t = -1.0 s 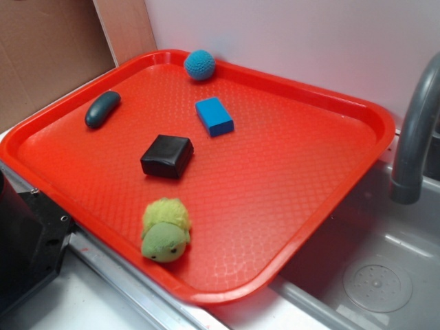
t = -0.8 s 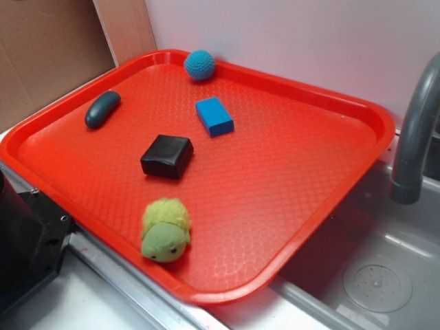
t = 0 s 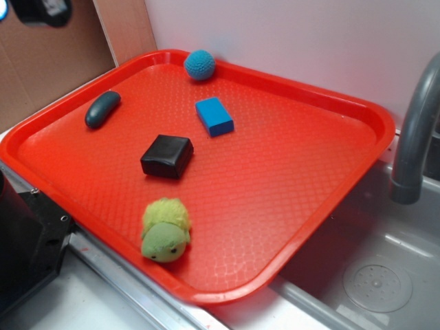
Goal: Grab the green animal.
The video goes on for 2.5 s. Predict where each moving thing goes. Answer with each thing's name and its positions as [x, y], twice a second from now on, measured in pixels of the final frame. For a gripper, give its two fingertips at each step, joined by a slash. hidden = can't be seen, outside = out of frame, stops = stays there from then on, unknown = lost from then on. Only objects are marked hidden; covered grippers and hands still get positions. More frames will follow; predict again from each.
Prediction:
green plush turtle: [166, 230] [166, 230] [166, 230] [158, 222] [135, 187] [108, 102]
robot's right gripper: [5, 23]/[54, 26] [57, 101]/[119, 92] [130, 195]/[191, 193] [142, 244]/[199, 249] [142, 237]/[181, 238] [120, 122]/[151, 126]

